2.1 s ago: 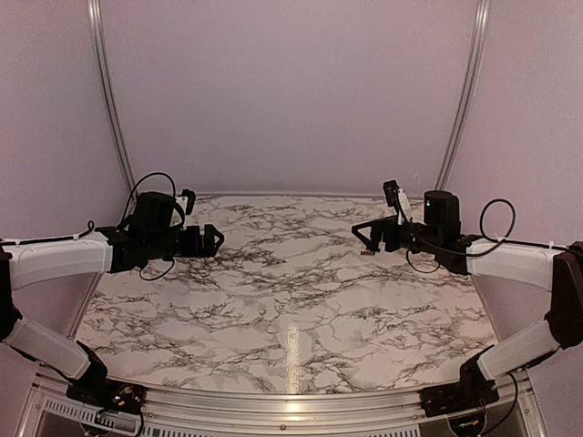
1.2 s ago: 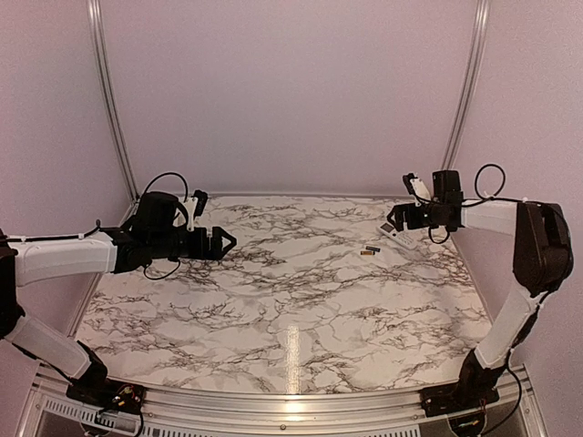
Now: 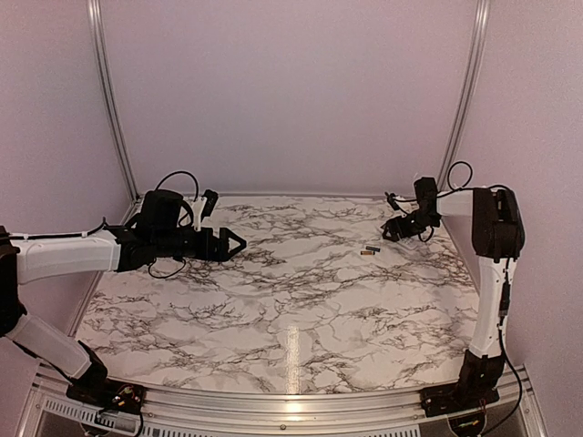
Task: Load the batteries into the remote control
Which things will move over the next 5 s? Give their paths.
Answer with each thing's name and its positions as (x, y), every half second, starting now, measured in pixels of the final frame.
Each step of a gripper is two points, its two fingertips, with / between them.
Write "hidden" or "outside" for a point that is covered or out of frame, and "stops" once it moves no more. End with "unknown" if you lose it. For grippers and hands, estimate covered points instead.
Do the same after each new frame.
white remote control: (398, 238) (396, 239) (383, 246) (371, 255) (363, 265) (354, 276) (344, 284) (335, 288) (331, 290) (326, 276) (307, 239)
black battery: (373, 249) (373, 249) (368, 254) (359, 264) (351, 274) (347, 282) (335, 289) (327, 295) stops
gold and black battery: (367, 253) (367, 253) (365, 259) (361, 270) (357, 281) (353, 289) (343, 298) (333, 304) stops
robot's left gripper: (221, 243)/(246, 245) (222, 242)/(246, 244) (223, 241)/(247, 241) (222, 252)/(246, 253) (233, 268)/(257, 274) (232, 267)/(258, 273) (233, 266)/(258, 272) (234, 268)/(259, 274) (234, 267)/(259, 273) (233, 264)/(259, 270) (236, 245)/(260, 252)
robot's right gripper: (384, 238)/(401, 233) (386, 239)/(396, 236) (370, 245)/(379, 241) (356, 255)/(366, 250) (350, 266)/(361, 261) (344, 277)/(354, 271) (332, 285)/(343, 280) (323, 289)/(335, 284) (318, 290)/(330, 285) (317, 286)/(329, 281) (297, 227)/(307, 224)

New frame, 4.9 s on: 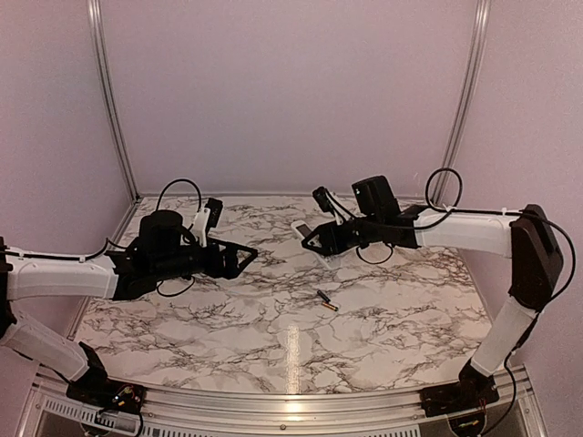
white remote control: (313, 245) (289, 221) (278, 224) (277, 223) (251, 213) (236, 234) (252, 267) (255, 268) (255, 266) stops
robot's left gripper: (233, 248)/(257, 254) (252, 247)/(279, 254) (267, 244)/(295, 247) (277, 245)/(288, 246) (249, 233)/(257, 235) (218, 246)/(226, 251) (230, 265)/(234, 271) (233, 266)/(236, 272) (232, 264)/(235, 270) stops
robot's right gripper: (303, 245)/(314, 242) (278, 215)/(288, 215) (269, 218)/(281, 220) (267, 219)/(279, 221) (277, 200)/(298, 202) (297, 211)/(314, 214) (281, 224)/(291, 232) (278, 241)/(291, 249) (272, 253)/(283, 263) (264, 257)/(270, 265) (264, 252)/(266, 257)

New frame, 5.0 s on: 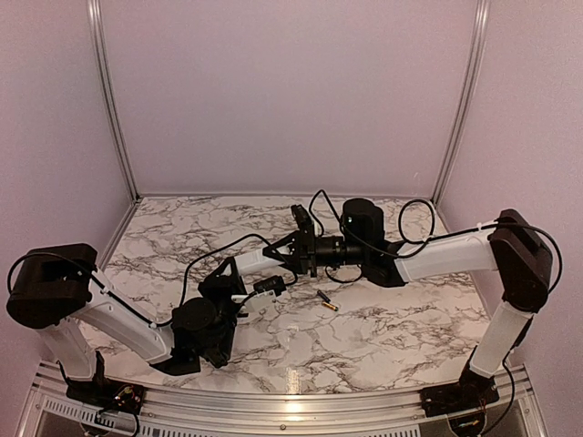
white remote control: (255, 261) (269, 254) (294, 235) (295, 260) (280, 282) (278, 287) (278, 274) (275, 251) (273, 236) (276, 242) (286, 260)
white battery cover: (240, 265) (251, 258) (276, 238) (277, 266) (264, 294) (263, 302) (265, 292) (266, 271) (266, 258) (271, 263) (282, 278)
robot's left gripper: (233, 260)/(236, 267) (225, 249)/(244, 275) (224, 223)/(259, 250) (234, 241)/(252, 244) (244, 268)/(257, 280) (261, 295)/(263, 302) (266, 299)/(267, 301) (268, 268)/(269, 270) (268, 254)/(268, 256) (267, 251)/(269, 252) (232, 239)/(250, 260)
robot's right gripper: (264, 252)/(266, 256) (278, 245)/(280, 249) (307, 221)/(309, 224) (304, 253)/(306, 254) (287, 270)/(288, 270) (285, 279)/(285, 279) (285, 275)/(283, 274) (285, 238)/(282, 236) (277, 221)/(274, 222) (273, 219)/(272, 220) (285, 246)/(286, 249)

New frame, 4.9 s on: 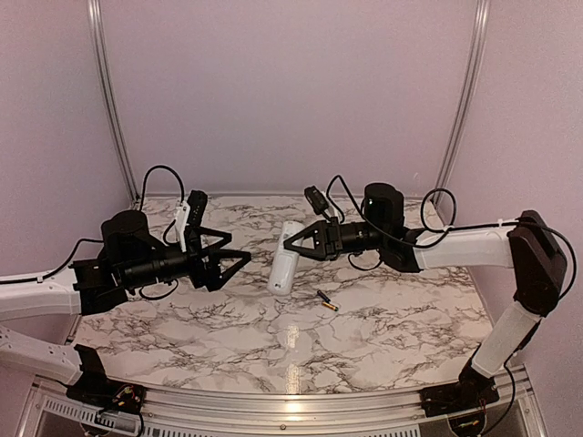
white remote control: (286, 258) (286, 283) (281, 295) (280, 295) (280, 295) (281, 295) (280, 298) (279, 300) stops
white battery cover: (282, 276) (283, 300) (280, 312) (279, 312) (279, 313) (280, 313) (279, 316) (279, 318) stops
robot's left gripper: (232, 238)/(250, 258) (252, 279)/(265, 313) (266, 298)/(271, 323) (270, 303)/(274, 328) (271, 304)/(274, 326) (273, 301)/(276, 320) (275, 304)/(278, 325) (276, 307)/(279, 328) stops
robot's right gripper: (285, 245)/(286, 247) (284, 271)/(285, 273) (278, 282)/(279, 285) (276, 284)/(278, 287) (276, 283)/(277, 286) (275, 283)/(277, 286) (275, 287)/(276, 289) stops

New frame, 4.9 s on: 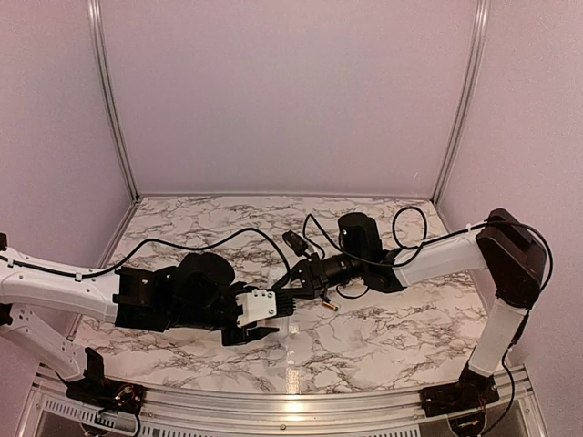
robot's left gripper: (274, 307)/(277, 330) (274, 307)/(277, 330) (274, 305)/(276, 325) (272, 301)/(275, 321) (267, 282)/(273, 306) (270, 306)/(273, 335) (272, 306)/(274, 336) (273, 306)/(276, 334) (273, 305)/(277, 333) (272, 300)/(275, 325) (273, 300)/(277, 329)

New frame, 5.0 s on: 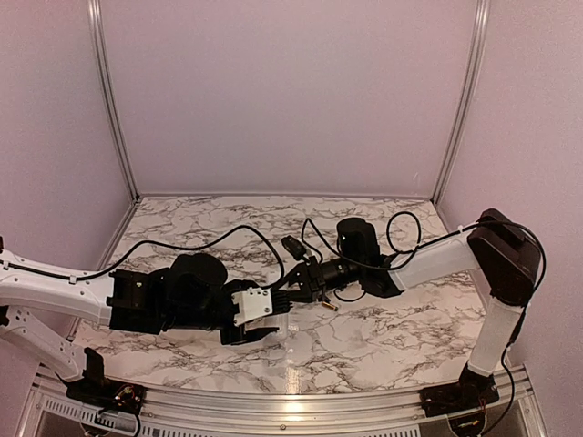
white remote control: (276, 306) (276, 306) (276, 305) (276, 303) (283, 298) (289, 293) (299, 289) (325, 274) (362, 273) (377, 273) (377, 275)
robot's left gripper: (273, 300)/(277, 329) (274, 305)/(277, 334) (274, 305)/(277, 329) (271, 299)/(275, 325) (266, 288)/(272, 315) (263, 296)/(269, 320) (254, 279)/(267, 306) (267, 256)/(291, 283) (311, 286)/(318, 309) (331, 298)/(331, 315) (336, 300)/(336, 316)
robot's right gripper: (272, 293)/(273, 296) (272, 293)/(273, 296) (272, 292)/(273, 295) (272, 290)/(273, 293) (276, 287)/(277, 290) (286, 280)/(287, 283) (297, 274)/(298, 277) (319, 262)/(321, 265) (367, 258)/(368, 260) (379, 261)/(380, 263) (379, 262)/(380, 264)

